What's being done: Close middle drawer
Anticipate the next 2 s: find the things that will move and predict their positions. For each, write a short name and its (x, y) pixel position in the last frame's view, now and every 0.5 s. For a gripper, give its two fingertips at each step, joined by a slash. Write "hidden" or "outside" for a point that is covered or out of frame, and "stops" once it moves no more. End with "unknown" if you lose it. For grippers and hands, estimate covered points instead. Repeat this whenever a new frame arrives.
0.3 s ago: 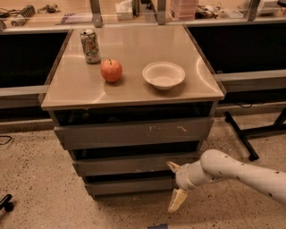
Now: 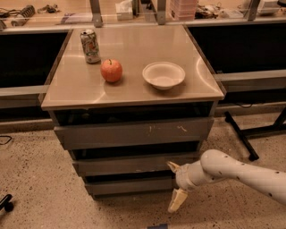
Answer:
robot gripper: (170, 211)/(168, 162) (182, 208)/(180, 160) (194, 205)/(192, 158) (207, 201)/(205, 156) (220, 198)/(217, 154)

